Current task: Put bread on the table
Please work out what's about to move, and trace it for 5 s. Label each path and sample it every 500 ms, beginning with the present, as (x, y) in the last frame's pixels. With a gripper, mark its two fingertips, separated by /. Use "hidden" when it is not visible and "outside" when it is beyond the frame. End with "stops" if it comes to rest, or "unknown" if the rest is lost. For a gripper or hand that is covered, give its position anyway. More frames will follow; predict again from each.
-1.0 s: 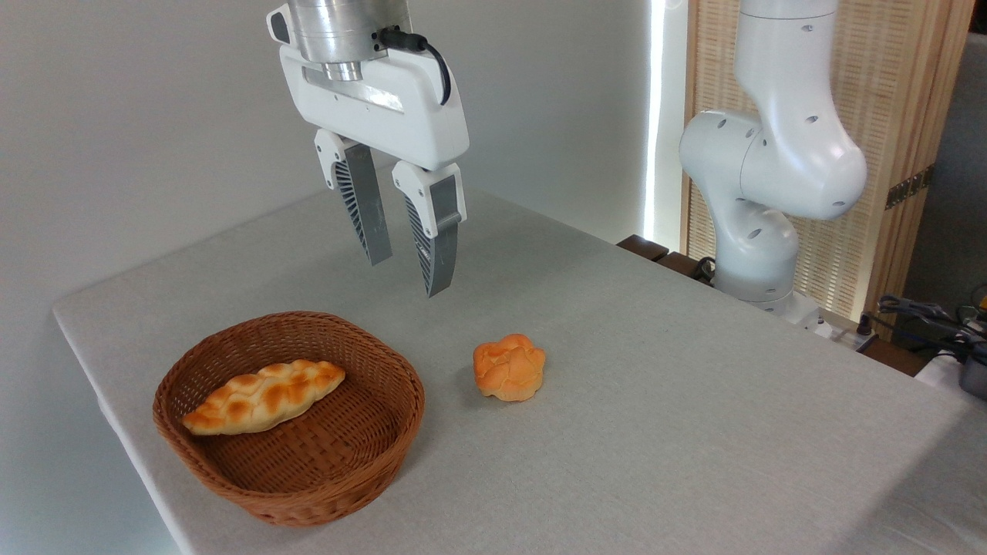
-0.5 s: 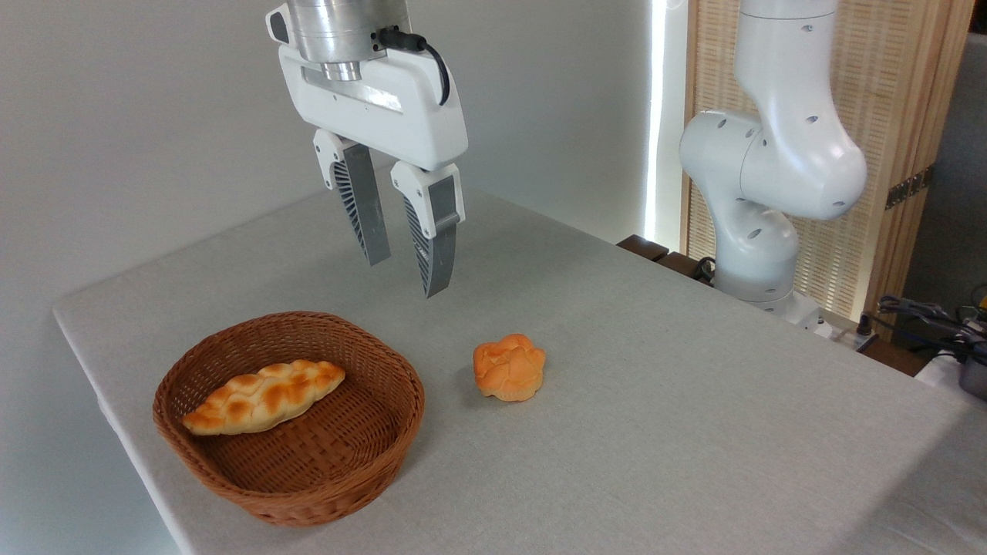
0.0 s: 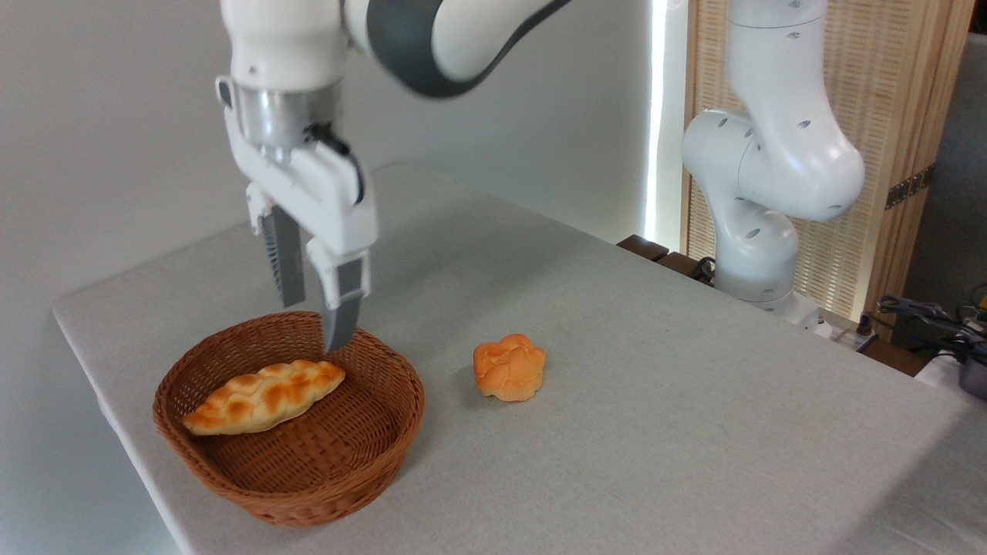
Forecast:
long braided bread: (264, 396) (264, 396) (264, 396) (264, 396) (259, 393) (353, 294) (408, 268) (437, 291) (463, 318) stops
robot gripper: (293, 302)/(336, 348) (270, 356)/(298, 399) (270, 375)/(293, 412) (270, 378)/(290, 413) (267, 379)/(278, 393) (359, 278)/(372, 291) (413, 252)/(427, 265) (440, 277)/(454, 290) (433, 270)/(463, 298) (369, 234)/(402, 270) (370, 242)/(419, 277)

